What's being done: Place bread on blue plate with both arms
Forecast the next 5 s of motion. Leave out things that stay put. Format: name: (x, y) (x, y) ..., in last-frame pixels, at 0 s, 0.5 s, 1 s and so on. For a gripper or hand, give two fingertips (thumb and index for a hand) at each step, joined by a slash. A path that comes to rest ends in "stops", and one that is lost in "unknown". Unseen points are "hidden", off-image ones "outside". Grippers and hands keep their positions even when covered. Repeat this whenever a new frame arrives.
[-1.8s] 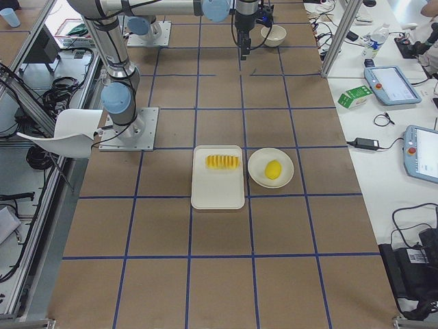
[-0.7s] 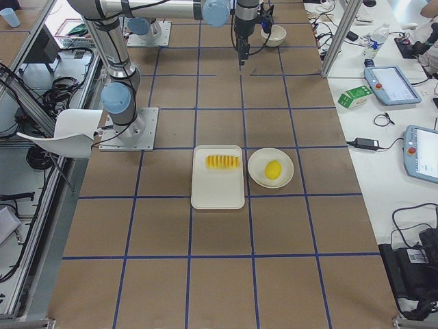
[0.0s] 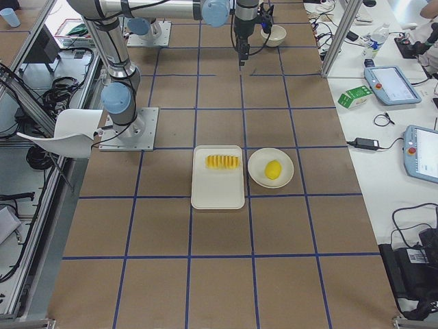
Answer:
ridged yellow bread: (222, 162) (222, 162) (222, 162) (222, 162) (222, 162) (222, 162) (222, 162) (222, 162) (224, 160) (225, 157) (230, 149)
human hand on the right: outside outside (397, 21)/(391, 19) (399, 21)/(393, 20) (402, 23)/(397, 23) (406, 24)/(401, 25) stops
robot's right gripper: (238, 51)/(241, 65) (238, 54)/(241, 68) (237, 69)/(238, 83) (234, 92)/(234, 107) (225, 133)/(223, 149) (225, 146)/(223, 162) (225, 150)/(225, 166) (224, 157)/(225, 169) (224, 162)/(224, 165) (226, 157)/(226, 159) (231, 153)/(231, 155)

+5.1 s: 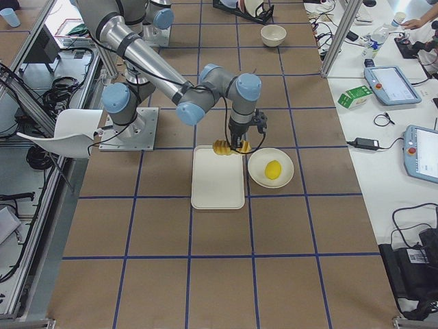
ridged yellow bread: (231, 147) (233, 127) (234, 113) (236, 101) (239, 88) (239, 81) (239, 76) (239, 72) stops
blue plate: hidden hidden hidden hidden (244, 62) (242, 64) (240, 67) (239, 70) (240, 72) stops
robot's left gripper: outside outside outside outside outside (244, 28)/(244, 28) (241, 55)/(241, 55) (246, 60)/(246, 60) (250, 40)/(247, 45) outside/(237, 5) outside
robot's right gripper: (232, 149)/(233, 151) (235, 126)/(235, 128) (235, 108)/(236, 110) (235, 93)/(235, 95) (240, 85)/(241, 87) (245, 82)/(246, 84) (243, 74)/(243, 75) (239, 69)/(239, 70) (237, 67)/(237, 68) (238, 68)/(238, 70) (239, 63)/(238, 73)

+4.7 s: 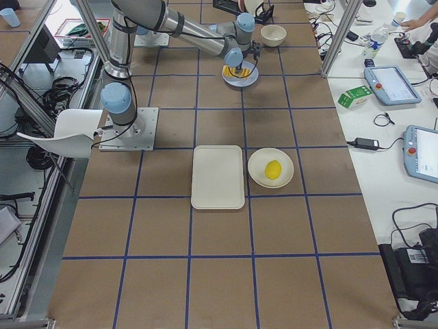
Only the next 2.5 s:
robot's right gripper: (237, 67)/(237, 72) (244, 58)/(243, 71) (255, 54)/(257, 68) (246, 42)/(249, 56) (240, 43)/(243, 57) (241, 42)/(243, 55)

